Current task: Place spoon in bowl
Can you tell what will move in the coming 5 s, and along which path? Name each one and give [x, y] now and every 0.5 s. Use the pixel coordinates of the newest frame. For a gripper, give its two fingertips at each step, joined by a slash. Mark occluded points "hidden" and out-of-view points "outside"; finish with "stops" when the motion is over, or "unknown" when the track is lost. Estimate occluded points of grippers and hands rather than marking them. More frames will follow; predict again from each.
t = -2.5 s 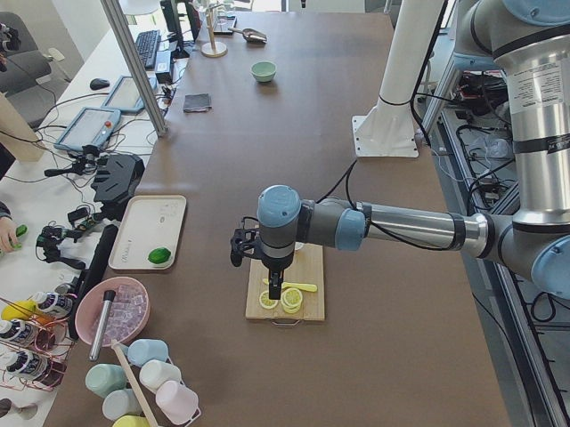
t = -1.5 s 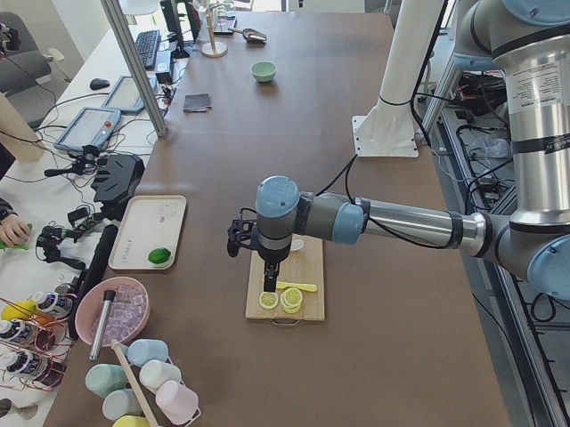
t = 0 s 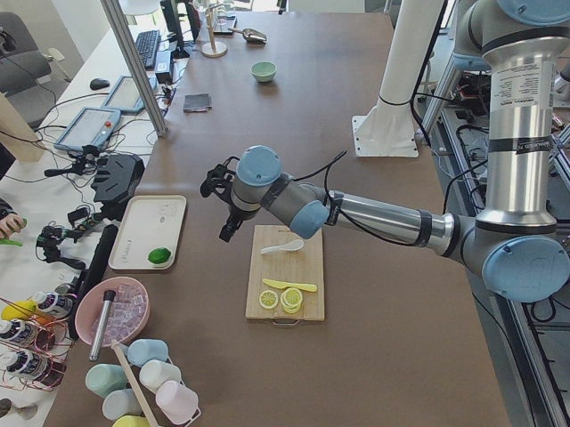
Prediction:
green bowl: [264, 71] [264, 71] [264, 71] [264, 72] [264, 73] [264, 81] [264, 89] [274, 107] [283, 122] stops
robot's left gripper: [228, 236]/[245, 212] [233, 241]/[250, 216] [234, 242]/[251, 217] [235, 242]/[252, 218] [235, 242]/[252, 217] [235, 242]/[252, 217] [235, 242]/[252, 217] [236, 241]/[252, 217] [236, 241]/[253, 217] [242, 241]/[256, 215] [269, 247]/[276, 221]
robot's right gripper: [280, 16]/[278, 9] [270, 46]/[271, 39] [263, 63]/[266, 57] [264, 68]/[267, 63] [265, 70]/[267, 67] [264, 71]/[264, 70] [268, 85]/[268, 84] [285, 108]/[285, 107] [286, 116]/[288, 114] [276, 104]/[282, 96] [269, 72]/[273, 63]

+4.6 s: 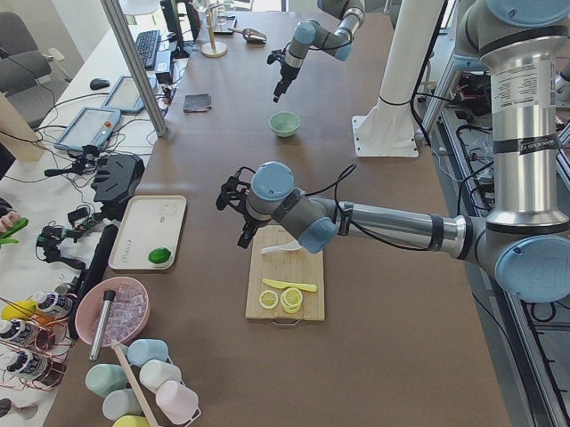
white spoon: [284, 246] [284, 246] [284, 246] [284, 246] [284, 246] [283, 246] [279, 233] [272, 210] [274, 180] [280, 145] [281, 124]
robot's left gripper: [250, 241]/[262, 215] [273, 250]/[278, 224] [274, 256]/[275, 232] [266, 259]/[268, 239] [266, 257]/[268, 241] [268, 256]/[270, 242] [269, 249]/[269, 245] [260, 223]/[260, 219] [265, 172]/[265, 168] [276, 133]/[276, 130] [274, 123]/[273, 119]
robot's right gripper: [274, 96]/[280, 88] [268, 62]/[271, 53] [274, 29]/[273, 22] [278, 21]/[276, 14] [278, 21]/[276, 14] [278, 20]/[276, 13] [278, 20]/[276, 13] [280, 19]/[279, 12] [290, 21]/[288, 15] stops

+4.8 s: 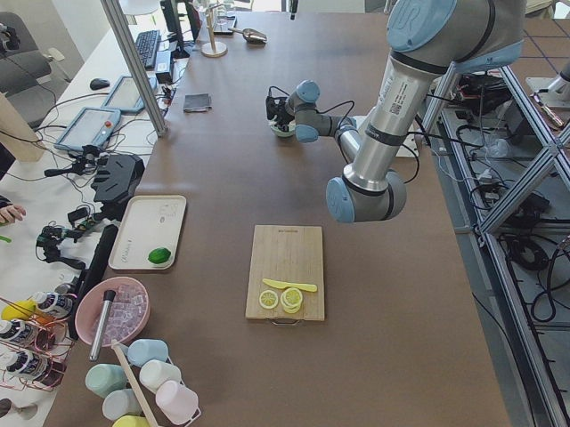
robot's left gripper: [276, 127]/[276, 123] [271, 121]/[271, 118] [270, 127]/[269, 110] [272, 142]/[273, 123] [255, 185]/[263, 165] [249, 264]/[261, 238] [263, 284]/[272, 255] [283, 303]/[290, 272] [285, 299]/[292, 268] [283, 296]/[290, 265] [281, 295]/[289, 264]
robot's right gripper: [292, 21]/[291, 14] [292, 21]/[291, 14] [293, 21]/[292, 15] [295, 22]/[295, 16] [298, 19]/[299, 12] [303, 15]/[304, 8] [307, 7]/outside stops

